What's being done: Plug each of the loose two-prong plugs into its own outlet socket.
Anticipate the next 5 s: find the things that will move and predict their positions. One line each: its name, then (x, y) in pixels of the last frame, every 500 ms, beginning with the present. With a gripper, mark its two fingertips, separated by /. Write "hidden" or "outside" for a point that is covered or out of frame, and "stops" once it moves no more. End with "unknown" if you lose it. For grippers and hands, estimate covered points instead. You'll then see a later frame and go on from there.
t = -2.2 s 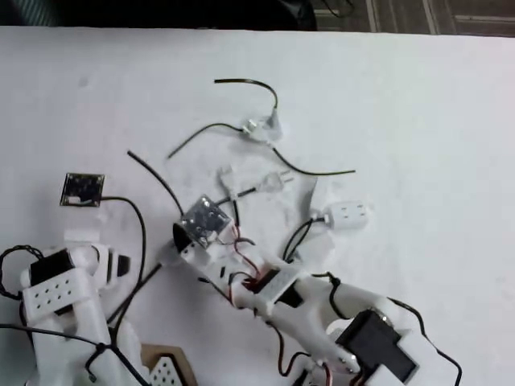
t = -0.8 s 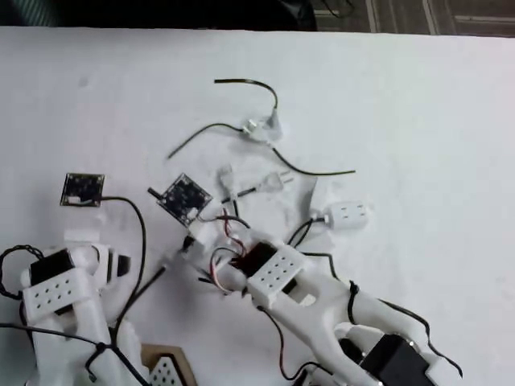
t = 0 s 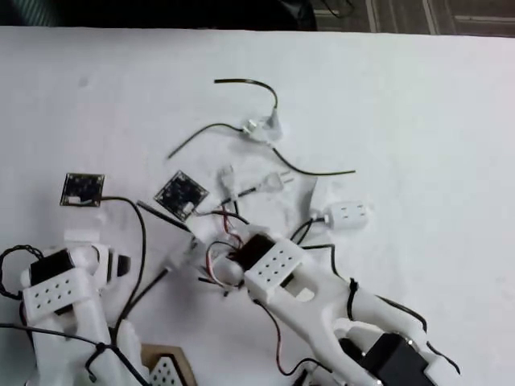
white plug with black cord: (200, 236) (195, 233) (190, 225) (213, 182) (284, 112) (327, 112) (307, 108) (302, 104) stops
white outlet socket with black cord: (183, 255) (179, 252) (178, 253) (194, 207) (258, 133) (308, 125) (306, 123) stops
white outlet socket with black cord: (321, 197) (321, 197) (321, 197) (321, 197) (321, 197) (321, 197) (321, 197) (321, 197) (317, 196) (303, 192) (269, 224)
right gripper: (193, 245)/(205, 231) (188, 242)/(200, 227) (184, 235)/(196, 219) (203, 192)/(218, 177) (272, 124)/(288, 113) (316, 113)/(337, 109) (329, 138)/(358, 134) (311, 167)/(342, 163) (296, 188)/(325, 185) (290, 191)/(312, 187) (260, 224)/(276, 214)

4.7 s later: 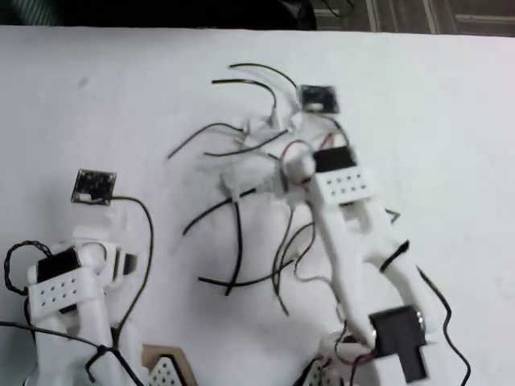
white outlet socket with black cord: (296, 190) (251, 246) (234, 256) (225, 253) (217, 257) (212, 260) (213, 261) (217, 260) (217, 260) (218, 259) (221, 258)
left gripper: (103, 256)/(115, 258) (103, 256)/(115, 258) (103, 256)/(115, 258) (103, 256)/(115, 258) (103, 256)/(115, 258) (103, 256)/(115, 258) (103, 256)/(115, 258) (118, 244)/(128, 251) (166, 245)/(170, 257) (206, 246)/(203, 265) (222, 243)/(214, 268)
right gripper: (286, 191)/(305, 186) (243, 246)/(257, 233) (227, 261)/(239, 245) (219, 260)/(233, 244) (212, 264)/(225, 247) (207, 267)/(221, 249) (214, 267)/(229, 247) (266, 248)/(285, 235) (307, 233)/(328, 227) (333, 224)/(355, 224) (340, 223)/(361, 224)

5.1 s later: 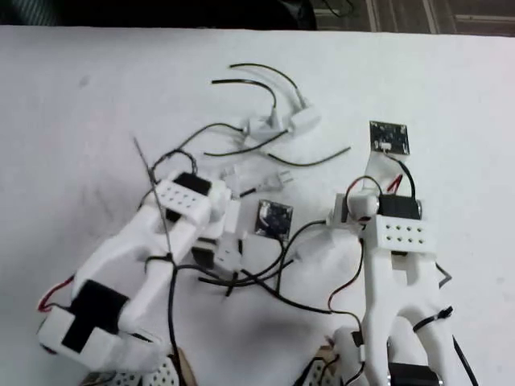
white outlet socket with black cord: (222, 257) (235, 252) (234, 244) (226, 243) (217, 242) (208, 241) (208, 241) (208, 241) (217, 250) (215, 257) (214, 257)
white outlet socket with black cord: (315, 249) (315, 247) (312, 230) stops
left gripper: (224, 244)/(216, 267) (226, 240)/(221, 259) (225, 237)/(227, 260) (215, 235)/(219, 260) (204, 232)/(212, 260) (194, 229)/(204, 261) (199, 232)/(213, 267) (204, 234)/(221, 273) (208, 240)/(220, 266) (195, 240)/(211, 270) (167, 233)/(190, 260)
right gripper: (340, 223)/(361, 224) (348, 223)/(369, 224) (348, 223)/(369, 224) (348, 223)/(369, 224) (348, 223)/(369, 224) (348, 223)/(369, 224) (345, 223)/(366, 224) (343, 223)/(364, 224) (343, 223)/(364, 224) (342, 220)/(363, 220) (337, 209)/(358, 205)

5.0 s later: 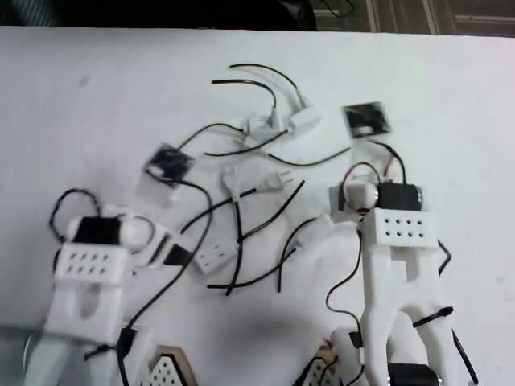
white plug with black cord: (272, 183) (272, 183) (272, 183) (271, 183) (272, 177) (313, 139) (371, 148) (385, 183) hidden hidden hidden
white plug with black cord: (231, 183) (231, 183) (231, 183) (231, 183) (234, 171) (273, 127) (341, 146) (373, 210) (359, 239) (356, 245) (356, 245)
left gripper: (167, 233)/(190, 260) (137, 251)/(168, 262) (112, 265)/(150, 263) stops
right gripper: (337, 209)/(358, 205) (300, 196)/(314, 182) (269, 187)/(277, 165) (265, 194)/(271, 174) (268, 184)/(272, 169) (309, 146)/(315, 131) (366, 152)/(374, 138) (375, 195)/(386, 179) (370, 222)/(382, 195) (365, 262)/(372, 214) (362, 261)/(366, 221)

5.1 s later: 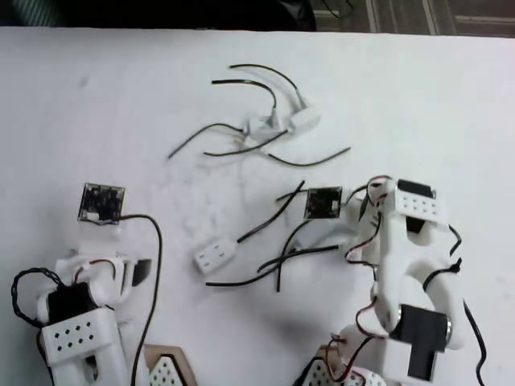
white plug with black cord: (356, 245) (354, 243) (348, 245) (327, 259) (317, 253) (313, 254) (310, 255) (306, 256) (305, 260) (304, 263) (301, 263)
right gripper: (361, 261)/(365, 223) (360, 255)/(364, 222) (355, 254)/(358, 223) (332, 267)/(338, 232) (320, 259)/(326, 232) (317, 257)/(320, 233) (313, 256)/(314, 233) (309, 255)/(309, 234) (306, 260)/(306, 237) (302, 264)/(304, 241) (300, 268)/(300, 244)

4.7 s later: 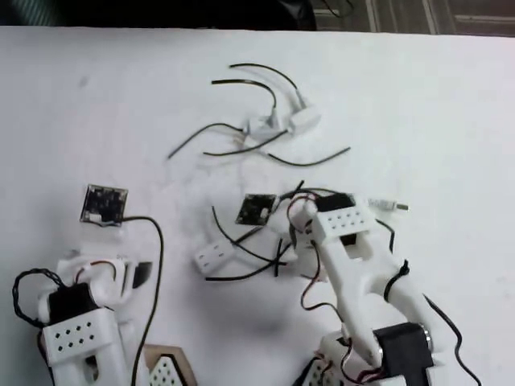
white plug with black cord: (303, 265) (299, 263) (296, 264) (296, 274) (294, 278) (288, 277) (262, 256) (235, 235) (213, 221) (210, 233) (208, 245)
left gripper: (113, 266)/(151, 265) (113, 266)/(151, 265) (113, 266)/(151, 265) (113, 266)/(151, 265) (113, 266)/(151, 265) (112, 261)/(150, 260) (107, 234)/(143, 231) (101, 207)/(136, 203) (102, 185)/(133, 181) (129, 185)/(149, 186) (158, 194)/(171, 197)
right gripper: (301, 266)/(303, 242) (300, 268)/(299, 246) (299, 272)/(295, 250) (300, 280)/(296, 259) (297, 286)/(294, 267) (291, 286)/(289, 269) (261, 265)/(265, 249) (231, 243)/(241, 229) (207, 228)/(221, 215) (201, 239)/(221, 225) (198, 250)/(220, 236)

